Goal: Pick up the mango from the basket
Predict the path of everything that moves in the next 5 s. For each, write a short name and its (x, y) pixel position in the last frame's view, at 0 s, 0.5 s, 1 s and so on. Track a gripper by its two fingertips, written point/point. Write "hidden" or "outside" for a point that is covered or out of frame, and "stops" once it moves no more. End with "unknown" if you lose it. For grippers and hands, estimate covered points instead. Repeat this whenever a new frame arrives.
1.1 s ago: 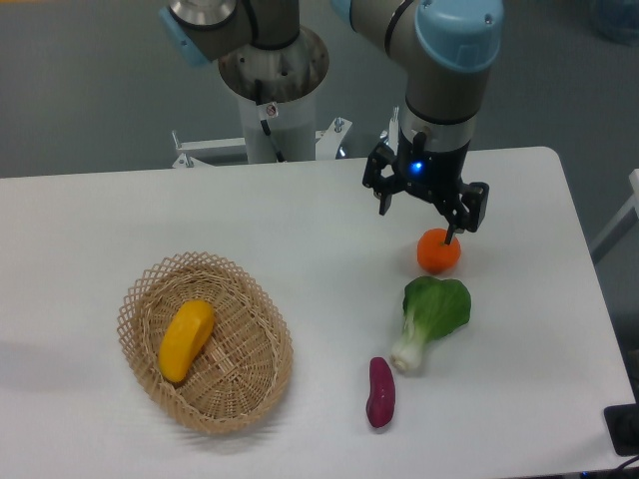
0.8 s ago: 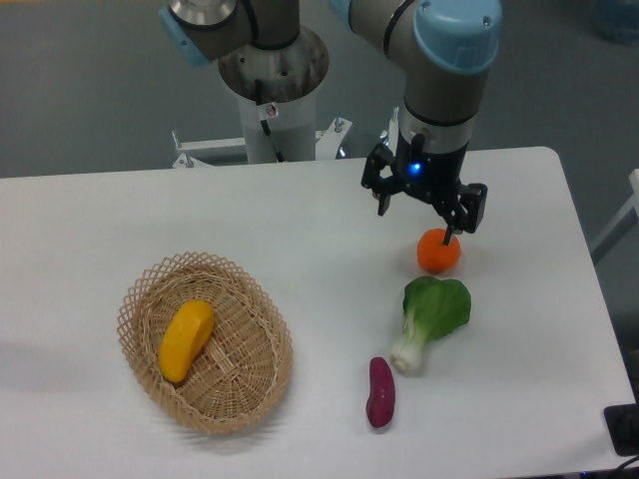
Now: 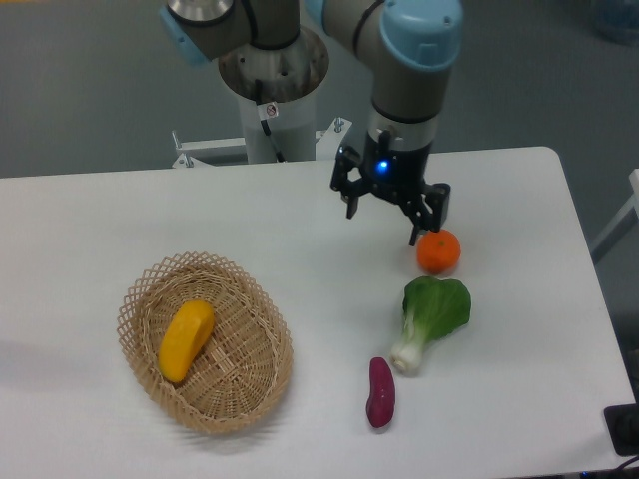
yellow mango: (186, 340) (186, 340) (186, 340) (186, 340) (186, 340) (186, 340) (186, 340) (187, 343) (189, 347) (210, 348) (290, 329)
gripper: (408, 241)/(351, 216) (337, 260)/(280, 241) (247, 315)/(191, 299) (212, 327)/(160, 309) (209, 332)/(161, 315) (211, 338)/(164, 320) (214, 339)/(167, 322) (207, 340)/(177, 328) (205, 339)/(178, 329) (222, 342)/(194, 333) (300, 326)/(270, 318)

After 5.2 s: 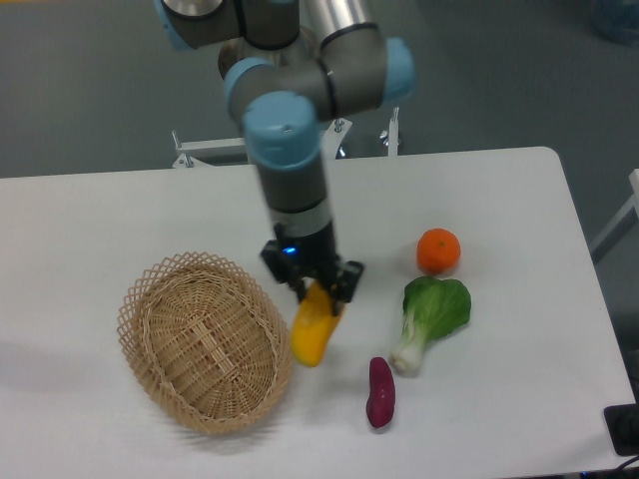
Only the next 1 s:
yellow mango: (316, 322) (395, 292) (411, 288)
gripper: (334, 313)/(304, 305) (419, 284)/(387, 274) (438, 279)/(407, 267)

